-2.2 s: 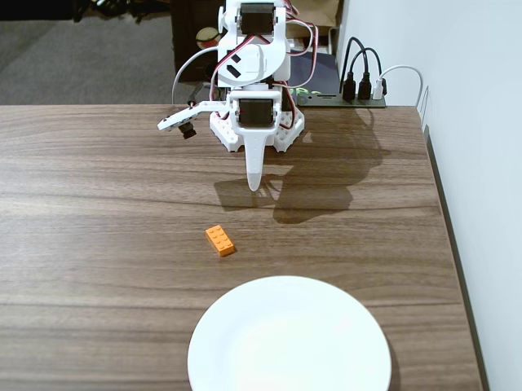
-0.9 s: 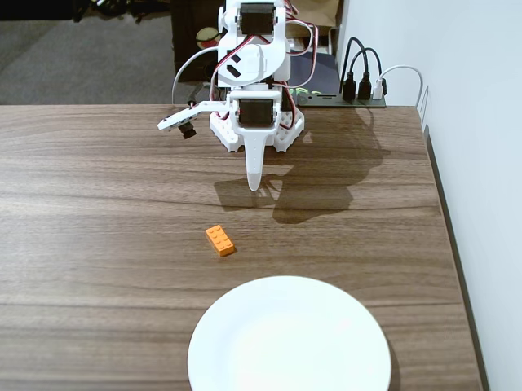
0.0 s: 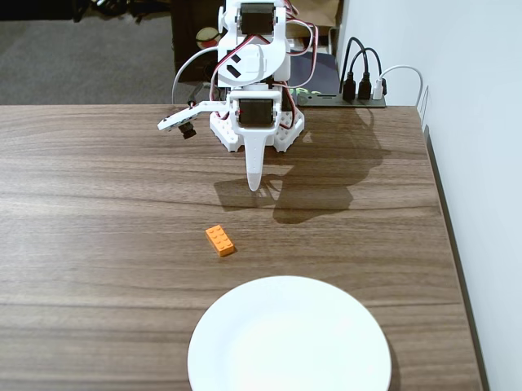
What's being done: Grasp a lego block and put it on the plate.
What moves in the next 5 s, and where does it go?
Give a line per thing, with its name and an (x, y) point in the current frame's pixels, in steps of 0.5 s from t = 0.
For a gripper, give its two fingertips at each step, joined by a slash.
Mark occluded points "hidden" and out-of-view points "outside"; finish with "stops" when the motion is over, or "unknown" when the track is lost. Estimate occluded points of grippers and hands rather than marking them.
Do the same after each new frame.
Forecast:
gripper: (254, 190)/(254, 190) (254, 190)/(254, 190) (254, 190)/(254, 190) (243, 190)/(243, 190) (206, 194)/(206, 194) (186, 215)/(186, 215) (209, 222)/(209, 222) (204, 210)/(209, 210) (199, 226)/(220, 222) (200, 239)/(220, 235) (200, 245)/(220, 241)

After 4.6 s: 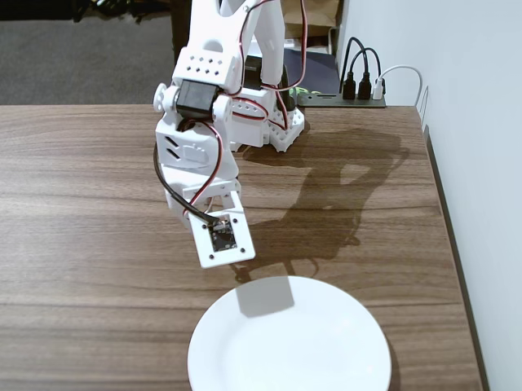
orange lego block: hidden hidden hidden hidden (272, 250) (282, 281) (282, 304) (282, 327) stops
gripper: (200, 241)/(221, 237) (200, 246)/(220, 242) (202, 246)/(210, 245) (230, 241)/(240, 240) (265, 252)/(275, 252) (278, 292)/(288, 293) (276, 321)/(285, 323) (276, 322)/(296, 326) (274, 272)/(279, 273) (264, 206)/(265, 206) (251, 191)/(251, 191)

